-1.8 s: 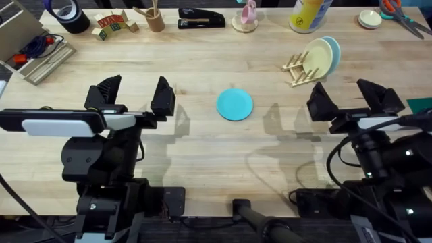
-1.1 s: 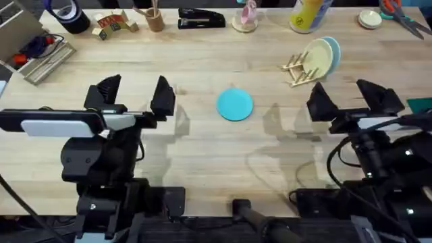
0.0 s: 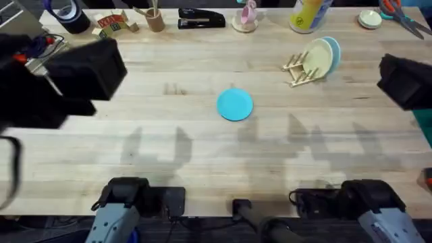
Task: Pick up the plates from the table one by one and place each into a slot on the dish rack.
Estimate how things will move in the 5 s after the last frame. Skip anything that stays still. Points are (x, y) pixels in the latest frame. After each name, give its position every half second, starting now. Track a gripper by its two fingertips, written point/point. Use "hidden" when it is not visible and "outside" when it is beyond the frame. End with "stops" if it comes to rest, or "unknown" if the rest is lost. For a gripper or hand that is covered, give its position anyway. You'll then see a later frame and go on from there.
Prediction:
robot's left gripper: (27, 34)/(103, 37) (54, 31)/(120, 33) (74, 30)/(133, 30) (103, 32)/(107, 32) (134, 33)/(135, 33) (168, 41)/(168, 40) (190, 62)/(190, 62) (205, 65)/(205, 64) (218, 74)/(218, 74) (220, 77)/(220, 77) (225, 86)/(225, 86)
robot's right gripper: (391, 56)/outside (387, 38)/outside (378, 32)/outside stops

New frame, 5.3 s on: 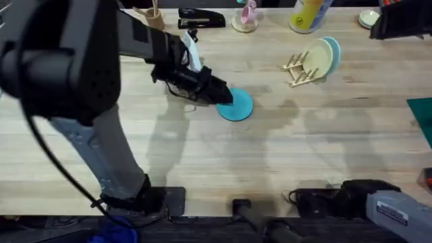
robot's left gripper: (231, 98)/(231, 98) (232, 95)/(232, 95) (228, 102)/(228, 102) (227, 90)/(227, 90) (223, 89)/(223, 89) (223, 96)/(223, 96) stops
robot's right gripper: (378, 32)/outside (378, 32)/outside (378, 32)/outside (378, 32)/outside (378, 32)/outside (378, 33)/outside (378, 33)/outside (370, 33)/(422, 34) (324, 58)/(362, 69) (282, 72)/(314, 80) (246, 80)/(273, 87)

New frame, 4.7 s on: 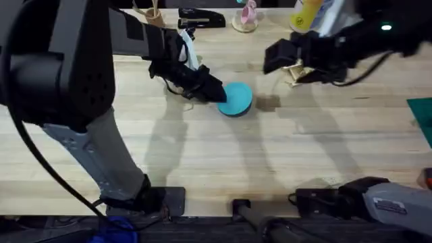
teal plate: (234, 99) (234, 99) (234, 99) (234, 98) (230, 95) (229, 98) (247, 102) (272, 90) (299, 77) (323, 66) (328, 64)
robot's left gripper: (224, 99)/(224, 99) (224, 99)/(224, 99) (224, 99)/(224, 99) (224, 98)/(224, 98) (223, 96)/(223, 96) (212, 95)/(212, 95) (188, 89)/(188, 89) (170, 92)/(170, 92) (156, 99)/(157, 99) (147, 96)/(147, 96) (124, 92)/(166, 99)
robot's right gripper: (269, 71)/(299, 79) (238, 88)/(264, 94) (227, 92)/(252, 97) (231, 93)/(244, 96) (237, 88)/(237, 89) (233, 92)/(233, 92) (251, 92)/(251, 92) (275, 78)/(275, 78) (300, 65)/(300, 64) (328, 56)/(328, 56) (336, 53)/(336, 53)

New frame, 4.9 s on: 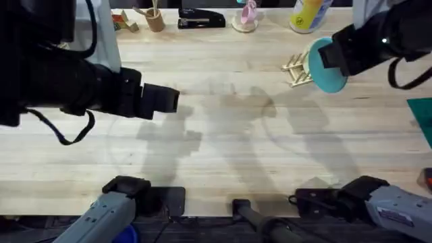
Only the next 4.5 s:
teal plate: (327, 65) (328, 59) (329, 52) (329, 48) (324, 49) (319, 52) (314, 59) (313, 61) (315, 60) (316, 59)
robot's right gripper: (332, 54)/(332, 54) (351, 39)/(351, 39) (335, 30)/(335, 30) (334, 36)/(334, 36) (328, 38)/(328, 37) (321, 43)/(321, 43) (313, 52)/(314, 52) (311, 53)/(315, 52) (313, 42)/(324, 38) (325, 14)/(355, 1)

